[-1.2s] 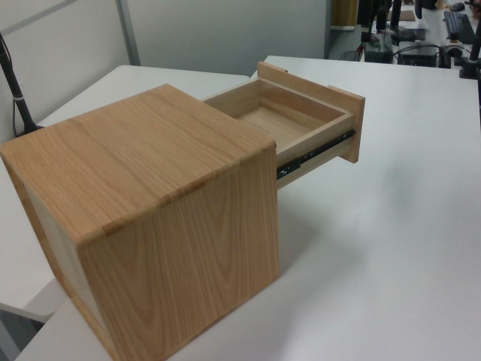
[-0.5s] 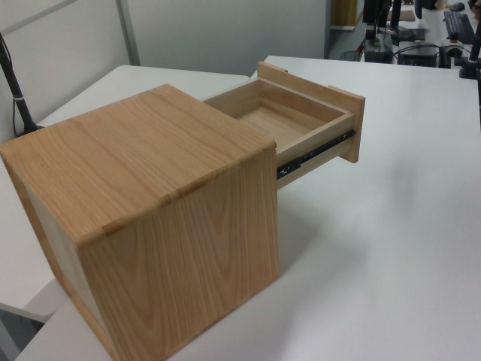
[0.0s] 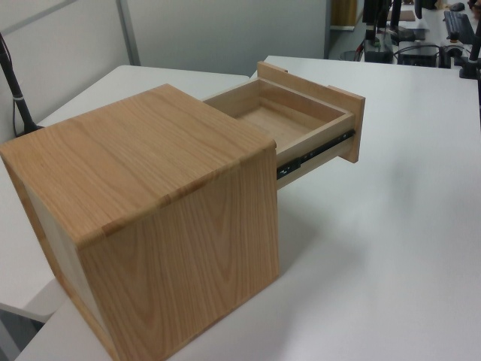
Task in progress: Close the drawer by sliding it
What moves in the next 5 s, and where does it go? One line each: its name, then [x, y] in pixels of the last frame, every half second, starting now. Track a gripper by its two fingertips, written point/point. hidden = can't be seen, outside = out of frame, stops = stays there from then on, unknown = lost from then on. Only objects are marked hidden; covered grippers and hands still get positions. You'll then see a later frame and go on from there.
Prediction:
wooden drawer: [281, 126] [281, 126] [281, 126] [281, 126] [280, 126] [261, 135] [223, 152] [201, 162] hidden hidden hidden
gripper: [381, 28]/[371, 39] [379, 31]/[376, 43] [364, 50]/[377, 58] [361, 74]/[363, 74] [333, 97]/[334, 97] [302, 112]/[302, 112] [260, 131]/[260, 131] [236, 144]/[236, 145] [229, 144]/[229, 144] [229, 137]/[229, 138] [301, 72]/[303, 76]

